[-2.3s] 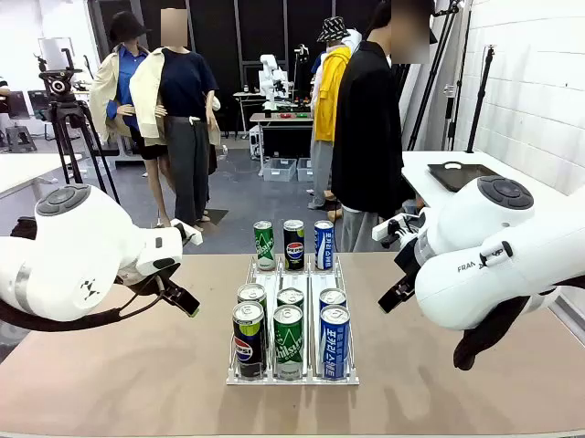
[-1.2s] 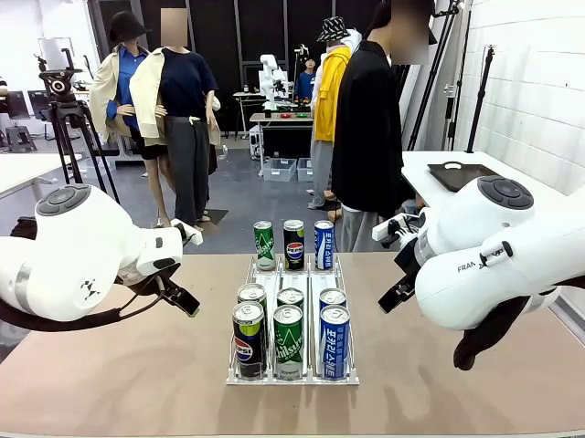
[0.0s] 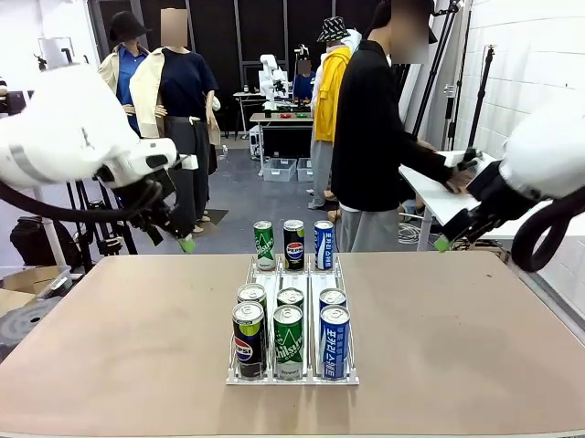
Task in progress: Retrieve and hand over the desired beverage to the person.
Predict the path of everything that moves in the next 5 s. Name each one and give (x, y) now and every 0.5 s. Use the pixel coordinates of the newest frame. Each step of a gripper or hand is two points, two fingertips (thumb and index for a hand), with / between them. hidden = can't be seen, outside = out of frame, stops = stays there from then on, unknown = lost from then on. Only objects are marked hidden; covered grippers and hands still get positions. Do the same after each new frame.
dark rectangular tray: (468, 179) (469, 177) (461, 161) (432, 153) (378, 159) (315, 168) (307, 195) (297, 212) (292, 213) (292, 214) (295, 218)
hand on the left: (473, 173)/(473, 188) (483, 168)/(488, 185) (466, 155)/(470, 169) (412, 143)/(413, 161) (341, 146)/(336, 166) (271, 154)/(260, 174) (264, 181)/(252, 197) (255, 199)/(241, 213) (250, 201)/(234, 216) (249, 202)/(234, 217) (263, 200)/(246, 214)
hand on the right: (431, 146)/(436, 151) outside (448, 127)/(447, 137) (442, 128)/(441, 140) (409, 136)/(413, 152) (359, 149)/(373, 171) (354, 176)/(366, 195) (345, 192)/(356, 212) (342, 194)/(352, 215) (345, 201)/(353, 217) (348, 211)/(356, 221)
robot's left gripper: (190, 250)/(161, 243) (171, 221)/(148, 228) (115, 190)/(99, 207) (55, 191)/(50, 214) (49, 215)/(51, 237) (42, 213)/(49, 235) (43, 212)/(52, 232) (37, 210)/(50, 232) stops
robot's right gripper: (468, 240)/(439, 248) (480, 224)/(457, 220) (510, 235)/(499, 222) (544, 254)/(547, 235) (549, 248)/(556, 228) (535, 231)/(547, 213) (522, 228)/(540, 209) (511, 225)/(530, 202) stops

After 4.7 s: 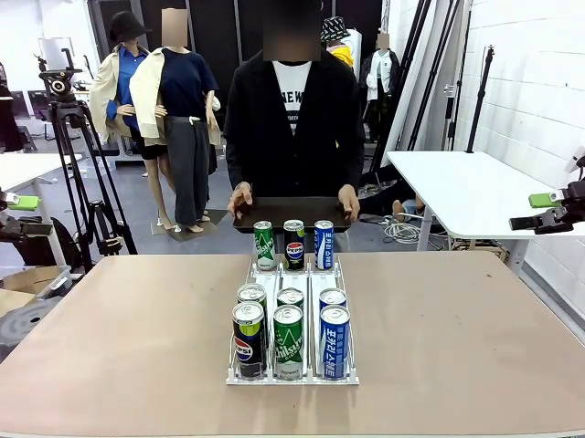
black Pepsi can: (293, 245) (293, 245) (293, 234) (292, 221) (291, 203) (291, 180) (291, 157) (290, 154) (290, 156) stops
hand on the left: (250, 203)/(235, 216) (272, 199)/(254, 212) (279, 198)/(266, 216) (283, 199)/(276, 223) (283, 188)/(280, 212) (282, 170)/(280, 189) (281, 151)/(281, 166) (280, 149)/(280, 163) (279, 151)/(280, 165) stops
hand on the right: (346, 206)/(354, 218) (349, 214)/(357, 223) (350, 218)/(357, 226) (351, 221)/(357, 230) stops

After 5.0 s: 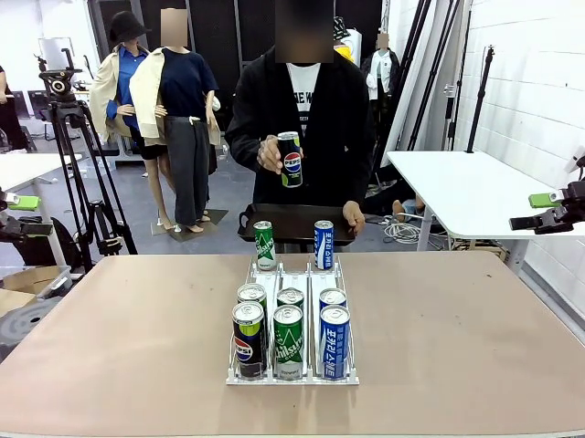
black Pepsi can: (290, 160) (291, 206) (294, 238) (295, 244) stops
hand on the left: (278, 155)/(280, 169) (282, 192)/(280, 215) (295, 214)/(282, 241) (277, 213)/(258, 234) (250, 208)/(228, 222) (244, 207)/(231, 222) (241, 206)/(228, 222) (245, 206)/(233, 220) stops
hand on the right: (353, 224)/(359, 231) (353, 223)/(359, 231) (354, 222)/(359, 230) (353, 221)/(359, 230) (353, 221)/(359, 229) (348, 216)/(354, 226) (346, 214)/(352, 226) (351, 212)/(357, 222) stops
robot's left gripper: (39, 206)/(52, 230) (39, 206)/(52, 230) (39, 206)/(52, 230) (39, 206)/(52, 230) (39, 206)/(52, 230) (39, 206)/(52, 230) (49, 206)/(61, 230) (87, 203)/(93, 231) (132, 209)/(130, 234) (187, 225)/(171, 244) (223, 242)/(197, 252)

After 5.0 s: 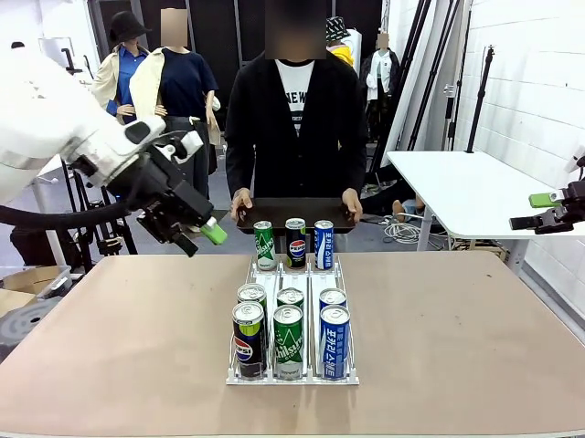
robot's left gripper: (223, 242)/(197, 252) (253, 270)/(218, 268) (257, 286)/(221, 276) (263, 302)/(227, 287) (265, 314)/(229, 297) (266, 318)/(230, 301) (264, 323)/(229, 305) (263, 331)/(229, 313) (262, 334)/(230, 317) (261, 334)/(238, 322) (261, 333)/(238, 322)

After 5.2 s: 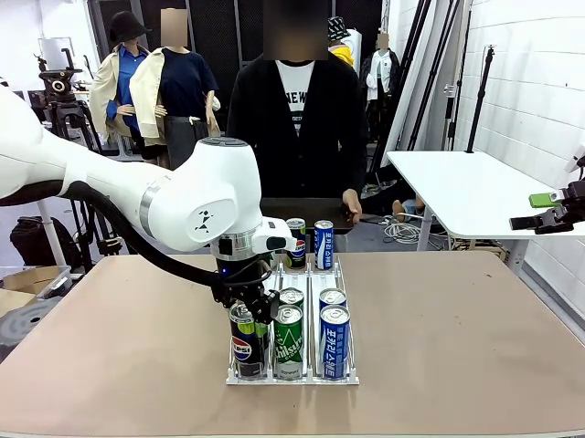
black Pepsi can: (247, 339) (247, 335) (251, 296) (254, 252) (220, 224) (152, 189) (107, 190) (90, 198) stops
black Pepsi can: (253, 319) (253, 319) (252, 327) (249, 338) stops
robot's left gripper: (261, 334)/(238, 322) (261, 332)/(237, 321) (266, 296)/(238, 286) (273, 244)/(244, 235) (243, 219)/(213, 211) (167, 174)/(137, 170) (114, 176)/(86, 173) (100, 188)/(73, 185) stops

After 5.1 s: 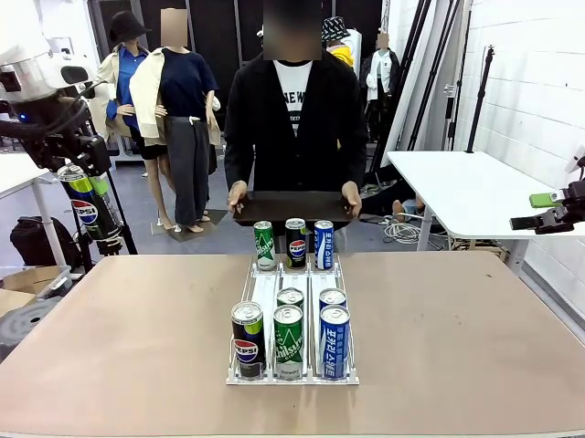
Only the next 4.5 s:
dark rectangular tray: (293, 208) (294, 183) (301, 192) (291, 221) (288, 229) (286, 238) stops
black Pepsi can: (90, 202) (90, 202) (90, 202) (90, 202) (102, 187) (114, 173) (131, 161) (173, 166) (214, 178) (233, 188)
hand on the left: (234, 203)/(230, 213) (235, 170)/(225, 184) (231, 178)/(218, 192) (210, 209)/(194, 227) (206, 217)/(190, 234) (203, 225)/(186, 241) (198, 230)/(184, 245) (194, 231)/(187, 246) (192, 230)/(187, 245) (190, 228)/(186, 243)
hand on the right: (352, 203)/(356, 215) (360, 172)/(367, 188) (375, 177)/(385, 199) (381, 202)/(391, 224) (380, 211)/(390, 232) (378, 221)/(388, 240) (378, 228)/(388, 245) stops
robot's left gripper: (102, 192)/(75, 188) (102, 192)/(75, 188) (102, 192)/(75, 188) (102, 192)/(75, 188) (102, 193)/(75, 190) (121, 168)/(92, 165) (145, 150)/(116, 147) (189, 155)/(162, 152) (230, 169)/(205, 165) (248, 179)/(224, 175)

